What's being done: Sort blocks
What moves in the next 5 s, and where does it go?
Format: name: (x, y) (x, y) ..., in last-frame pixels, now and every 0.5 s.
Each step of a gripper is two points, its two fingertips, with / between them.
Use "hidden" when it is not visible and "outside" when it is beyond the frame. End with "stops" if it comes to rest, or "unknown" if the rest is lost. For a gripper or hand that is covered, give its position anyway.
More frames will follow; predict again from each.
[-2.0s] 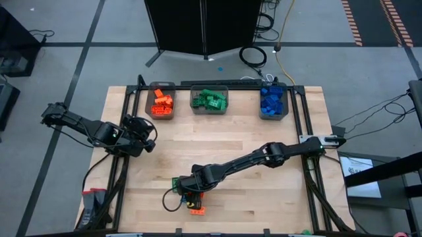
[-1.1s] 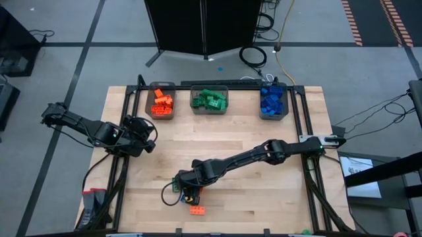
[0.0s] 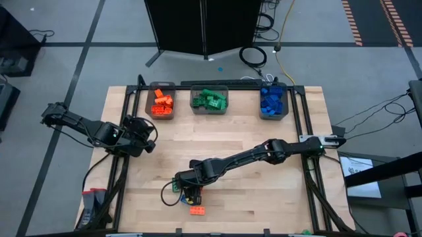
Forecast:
robot's right gripper: (189, 190)/(189, 183) (189, 192)/(189, 185) (188, 192)/(189, 182) (187, 193)/(187, 183) (187, 192)/(187, 185) (187, 190)/(187, 185) (178, 161)/(179, 157) (166, 112)/(169, 109) (163, 91)/(166, 89) (163, 97)/(166, 95) (161, 103)/(165, 100)

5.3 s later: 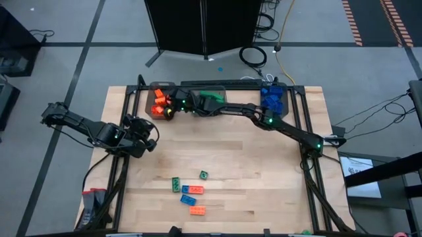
robot's right gripper: (161, 104)/(166, 98) (177, 86)/(182, 78) (200, 149)/(202, 139) (198, 172)/(202, 163) (199, 175)/(204, 166) (197, 176)/(203, 164) (200, 178)/(206, 166) (199, 177)/(204, 163) (202, 177)/(207, 164) (203, 174)/(207, 165) (201, 171)/(203, 167)

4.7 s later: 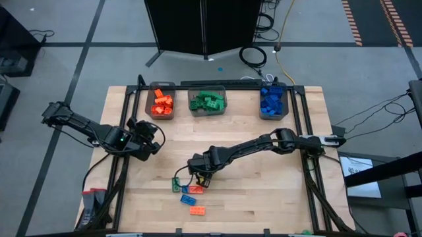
robot's right gripper: (204, 172)/(206, 167) (195, 164)/(198, 159) (196, 112)/(198, 108) (210, 92)/(213, 89) (212, 98)/(215, 94) (207, 104)/(216, 95) (196, 141)/(198, 129) (191, 187)/(191, 172) (189, 196)/(191, 182) (198, 189)/(201, 177) (200, 182)/(202, 177)

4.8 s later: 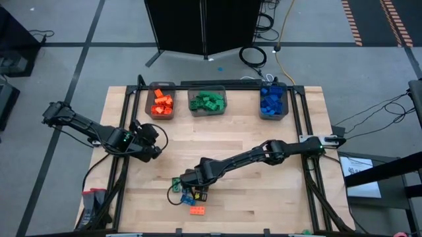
long orange block: hidden hidden hidden (166, 90) (167, 89) (167, 88) (166, 91) (164, 96) (161, 101) stops
robot's right gripper: (201, 184)/(202, 179) (194, 166)/(196, 161) (168, 111)/(171, 107) (164, 87)/(168, 84) (165, 84)/(168, 81) (165, 87)/(169, 86) (166, 89)/(169, 88) (161, 93)/(167, 88) (170, 87)/(175, 78) (186, 157)/(187, 147) (184, 195)/(184, 184)

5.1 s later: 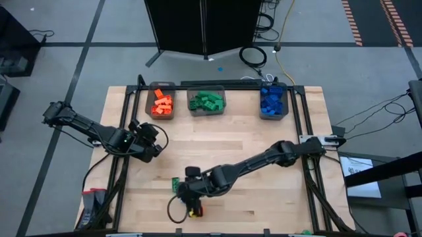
robot's right gripper: (184, 200)/(184, 189) (183, 204)/(183, 193) (188, 208)/(190, 198) (186, 199)/(189, 190) (188, 203)/(190, 193) (189, 202)/(191, 192) (190, 198)/(192, 193) (210, 179)/(212, 174) (219, 152)/(221, 146) (255, 104)/(258, 100) (259, 118)/(264, 116)

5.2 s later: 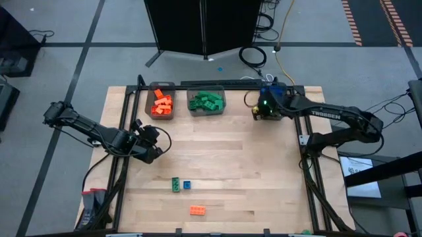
robot's right gripper: (260, 111)/(265, 110) (276, 101)/(280, 101) (275, 103)/(280, 102) (270, 101)/(280, 100) (268, 73)/(276, 72) (266, 69)/(274, 68) (262, 72)/(271, 70) (255, 75)/(263, 72) (229, 103)/(234, 97) (206, 171)/(206, 161) (191, 205)/(190, 194)

